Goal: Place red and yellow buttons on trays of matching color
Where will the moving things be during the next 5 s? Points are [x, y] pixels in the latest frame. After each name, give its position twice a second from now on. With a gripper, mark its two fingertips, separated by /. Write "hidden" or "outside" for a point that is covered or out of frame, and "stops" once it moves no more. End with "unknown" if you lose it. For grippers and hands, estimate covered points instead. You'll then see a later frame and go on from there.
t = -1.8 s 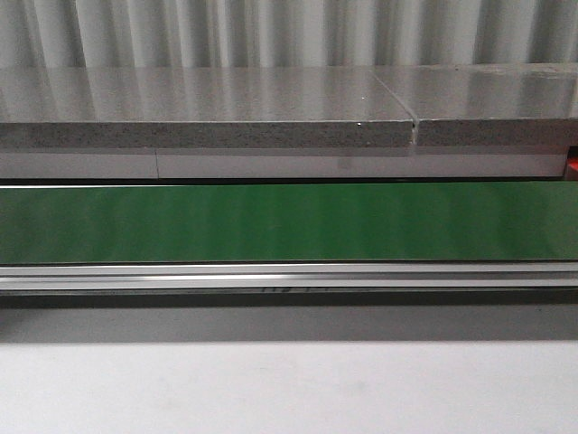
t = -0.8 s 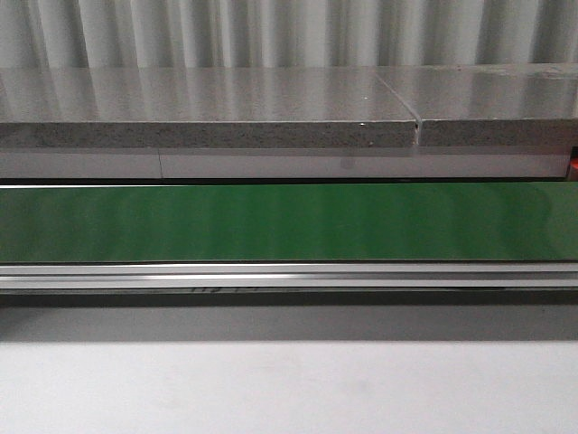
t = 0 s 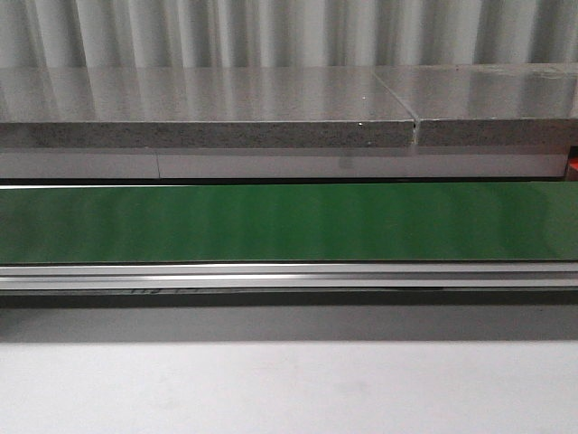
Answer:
red mushroom push button: hidden hidden hidden hidden [3, 197] [10, 188] [32, 182] [65, 181] [96, 181] [126, 181] [160, 180]

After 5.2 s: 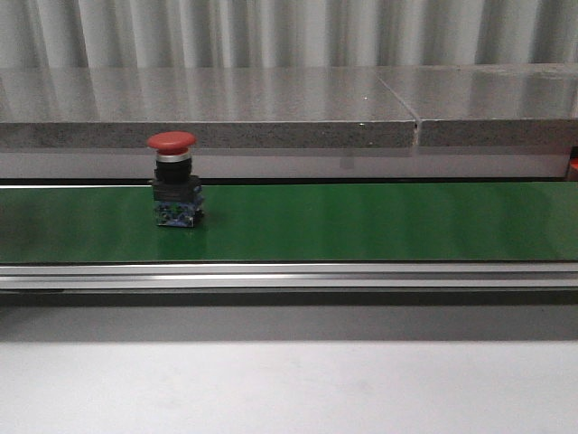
red mushroom push button: [176, 180] [208, 180] [241, 180] [272, 179] [305, 179] [339, 178] [372, 178] [402, 177] [458, 137] hidden hidden
yellow mushroom push button: hidden hidden [10, 198] [27, 186] [60, 185] [94, 185] [125, 184] [158, 184] [191, 184] [226, 184] [261, 183]
robot's right gripper: outside outside outside outside outside [505, 62]/[570, 59] [422, 123]/[471, 119] [400, 161]/[429, 155] [470, 110]/[497, 107] outside outside

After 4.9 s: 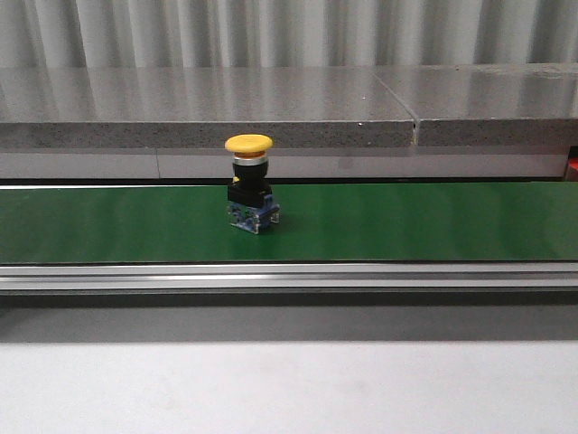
yellow mushroom push button: [251, 184] [285, 183] [319, 183] [350, 183] [384, 182] [422, 181] [458, 181] [489, 180] [505, 179] hidden hidden
robot's right gripper: outside outside outside outside outside outside [566, 109]/outside [490, 163]/[530, 155] [499, 166]/[522, 161] outside outside

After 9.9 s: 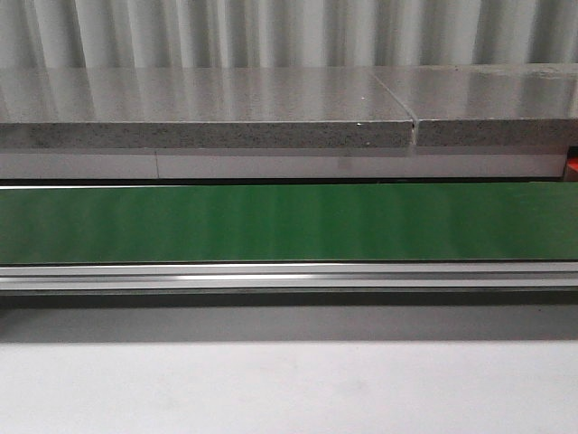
yellow mushroom push button: hidden hidden hidden hidden hidden hidden hidden hidden hidden [5, 199] [23, 189]

